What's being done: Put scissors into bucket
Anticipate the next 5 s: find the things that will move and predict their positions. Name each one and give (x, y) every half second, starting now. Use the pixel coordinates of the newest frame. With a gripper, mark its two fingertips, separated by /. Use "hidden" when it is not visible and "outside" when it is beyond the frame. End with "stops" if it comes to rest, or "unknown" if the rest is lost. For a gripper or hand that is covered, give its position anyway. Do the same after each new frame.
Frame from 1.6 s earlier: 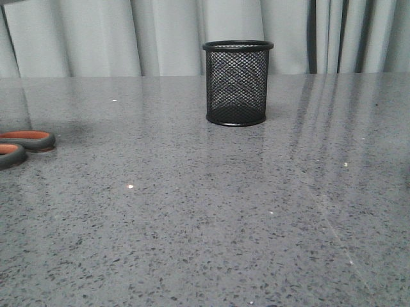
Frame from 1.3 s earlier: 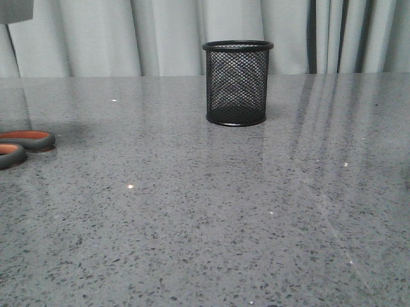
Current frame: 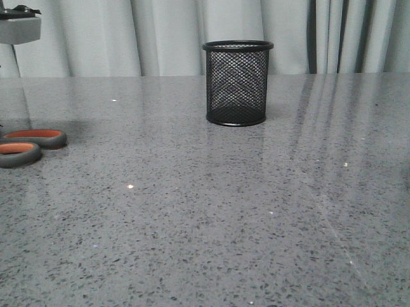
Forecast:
robot's left gripper: outside outside outside outside (18, 25)/(12, 31) outside outside outside outside outside outside

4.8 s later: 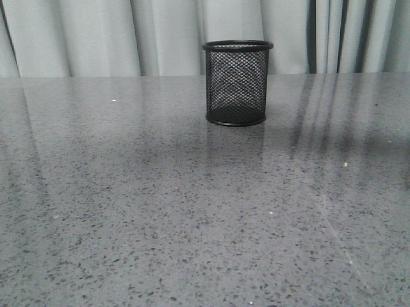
grey and orange scissors: hidden hidden (250, 13) (252, 26) (254, 37) (257, 43) (258, 50) stops

